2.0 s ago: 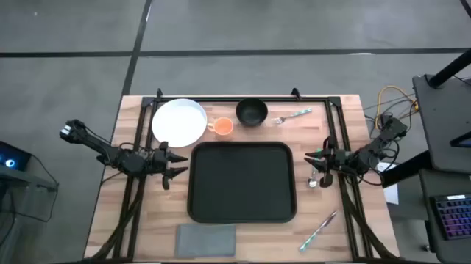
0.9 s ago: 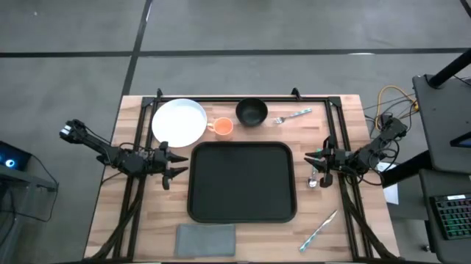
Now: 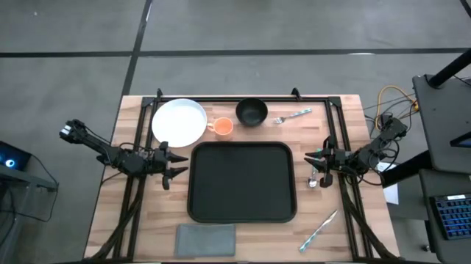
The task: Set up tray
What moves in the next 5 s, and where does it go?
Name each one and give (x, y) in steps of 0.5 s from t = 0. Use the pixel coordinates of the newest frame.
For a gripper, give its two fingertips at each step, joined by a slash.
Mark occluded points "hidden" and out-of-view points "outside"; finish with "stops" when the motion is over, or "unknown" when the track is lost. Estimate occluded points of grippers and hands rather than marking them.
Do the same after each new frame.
robot's left gripper: (188, 161)/(189, 168) (188, 161)/(189, 168) (188, 161)/(189, 168) (188, 161)/(189, 168) (188, 161)/(189, 168) (187, 156)/(189, 163) (187, 155)/(189, 162) (187, 144)/(191, 158) (207, 134)/(208, 149) (219, 129)/(218, 142) (223, 127)/(221, 140)
robot's right gripper: (304, 158)/(305, 155) (304, 158)/(305, 155) (304, 158)/(305, 155) (304, 158)/(305, 155) (304, 158)/(305, 155) (304, 158)/(305, 155) (305, 157)/(305, 154) (305, 157)/(305, 154) (305, 157)/(305, 154) (300, 167)/(300, 164) (297, 171)/(297, 168)

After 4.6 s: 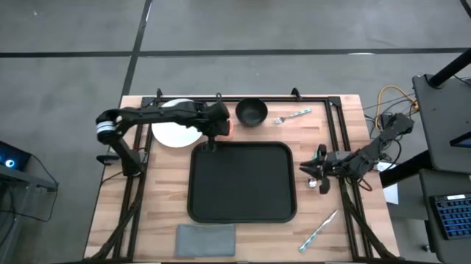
robot's left gripper: (220, 130)/(219, 143) (223, 127)/(222, 139) (223, 128)/(225, 140) (225, 127)/(227, 136) (228, 127)/(228, 127) (224, 130)/(224, 130) (211, 153)/(211, 153) (211, 156)/(211, 156) (213, 157)/(213, 157) (212, 156)/(214, 158) (197, 145)/(199, 151)

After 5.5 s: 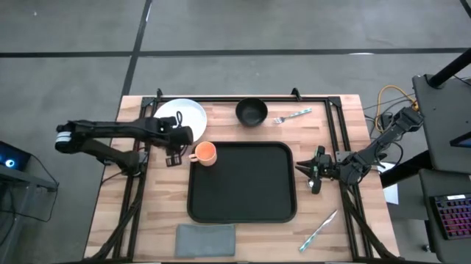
white plate: (180, 122) (180, 122) (180, 122) (180, 123) (180, 124) (177, 123) (183, 114) (203, 120) (227, 141) (246, 159) (245, 170)
robot's left gripper: (178, 141)/(179, 146) (173, 145)/(174, 150) (179, 145)/(180, 150) (181, 145)/(181, 150) (182, 146)/(182, 150) (181, 146)/(181, 146) (182, 133)/(182, 133) (210, 155)/(210, 155) (233, 177)/(233, 177) (234, 186)/(234, 186) (234, 195)/(234, 195)
robot's right gripper: (295, 167)/(296, 164) (295, 170)/(296, 164) (295, 170)/(296, 164) (295, 170)/(296, 164) (295, 170)/(295, 164) (295, 172)/(295, 166) (295, 171)/(295, 165) (294, 161)/(295, 154) (289, 138)/(294, 131) (277, 128)/(282, 121) (277, 126)/(282, 119)

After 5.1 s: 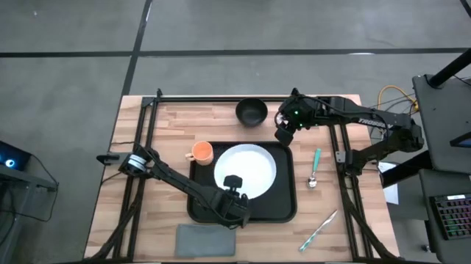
black bowl: (252, 112) (252, 112) (252, 112) (252, 112) (252, 112) (251, 111) (255, 112) (251, 150) (244, 169) (242, 171) (241, 172)
robot's left gripper: (237, 197)/(237, 197) (235, 204)/(235, 204) (238, 202)/(237, 207) (236, 175)/(236, 183) (214, 159)/(214, 167) (209, 155)/(210, 163) (209, 155)/(210, 163) (207, 148)/(209, 156) (207, 149)/(209, 157) stops
robot's right gripper: (277, 126)/(282, 119) (276, 127)/(281, 120) (272, 129)/(277, 121) (264, 115)/(270, 110) (259, 107)/(265, 103) (259, 105)/(266, 101) (266, 104)/(266, 104) (257, 139)/(257, 139) (249, 159)/(249, 159) (245, 159)/(246, 156) (260, 156)/(263, 150)

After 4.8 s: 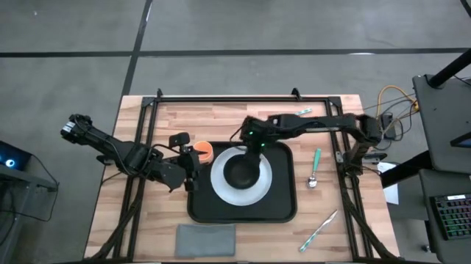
robot's left gripper: (207, 153)/(209, 160) (207, 153)/(208, 160) (207, 153)/(208, 160) (207, 153)/(208, 160) (204, 156)/(207, 164) (187, 187)/(189, 190) (187, 218)/(189, 220) (186, 242)/(191, 244) (189, 242)/(197, 245) (198, 230)/(205, 233) (188, 252)/(195, 253)
robot's right gripper: (246, 154)/(248, 149) (274, 168)/(277, 163) (274, 173)/(276, 169) (268, 174)/(270, 169) (268, 182)/(271, 176) (271, 183)/(276, 174) (272, 172)/(277, 162) (273, 173)/(277, 161) (276, 174)/(280, 162) stops

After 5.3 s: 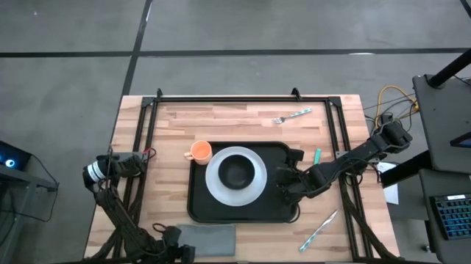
gray cloth napkin: (205, 241) (205, 241) (205, 241) (205, 241) (205, 241) (207, 239) (206, 236) (212, 225) (221, 193) (228, 167) (234, 140)
robot's left gripper: (184, 254)/(192, 255) (174, 248)/(182, 249) (171, 243)/(180, 245) (175, 250)/(183, 251) (178, 248)/(183, 249) (186, 247)/(186, 247) (184, 239)/(184, 239) (200, 221)/(200, 221) (217, 200)/(217, 200) (228, 165)/(228, 165) (226, 136)/(226, 136)
robot's right gripper: (277, 174)/(280, 161) (277, 174)/(280, 161) (278, 174)/(281, 161) (280, 175)/(283, 161) (280, 175)/(282, 163) (279, 176)/(281, 164) (275, 188)/(274, 176) (272, 189)/(270, 175) (284, 175)/(284, 161) (282, 166)/(283, 152) (270, 129)/(273, 116)

